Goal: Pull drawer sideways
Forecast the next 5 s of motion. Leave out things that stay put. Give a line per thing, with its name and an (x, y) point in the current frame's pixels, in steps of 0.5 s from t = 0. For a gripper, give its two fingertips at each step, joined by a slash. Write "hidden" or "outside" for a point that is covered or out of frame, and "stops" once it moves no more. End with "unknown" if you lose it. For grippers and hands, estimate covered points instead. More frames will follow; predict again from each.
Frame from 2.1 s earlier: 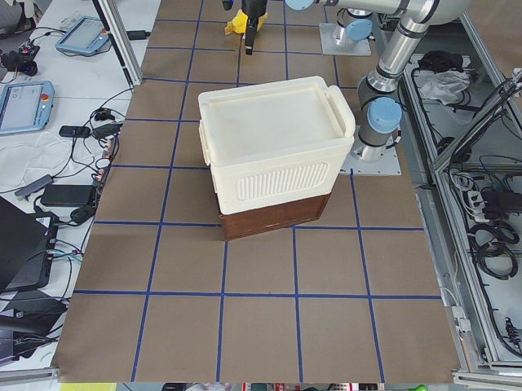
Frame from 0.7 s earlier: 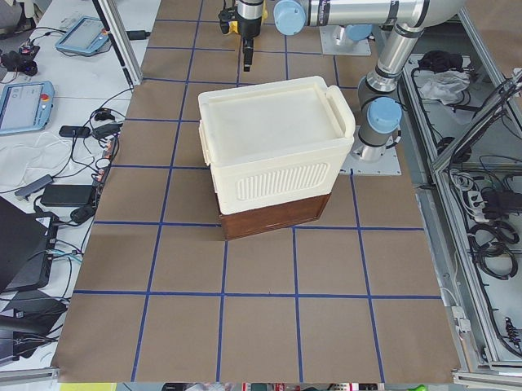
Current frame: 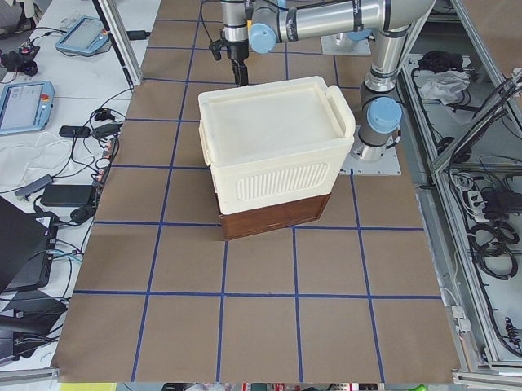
black two-finger gripper: (245, 91)/(240, 88) (243, 104)/(236, 102) (245, 110)/(238, 110) (247, 116)/(240, 117) (249, 121)/(242, 122) (249, 124)/(242, 125) (250, 126)/(243, 127) (250, 128)/(243, 129) stops

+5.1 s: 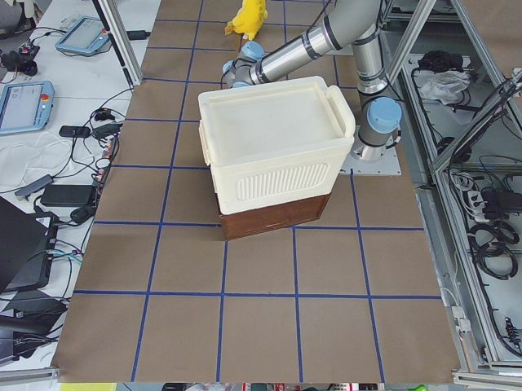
black two-finger gripper: (252, 131)/(245, 132) (251, 131)/(245, 132) (251, 131)/(246, 132) (250, 131)/(246, 131) (250, 130)/(246, 130) (250, 128)/(246, 129) (249, 127)/(245, 128) (248, 124)/(244, 125) (247, 122)/(243, 123) stops

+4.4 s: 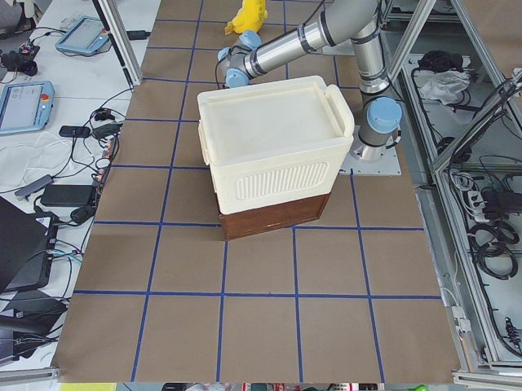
black two-finger gripper: (247, 121)/(243, 121) (246, 119)/(242, 120) (246, 117)/(242, 118) (245, 115)/(241, 116) (245, 113)/(240, 114) (244, 112)/(240, 112) (246, 112)/(239, 112) (248, 97)/(240, 97) (249, 81)/(242, 82) (250, 67)/(243, 66) (250, 54)/(245, 51)

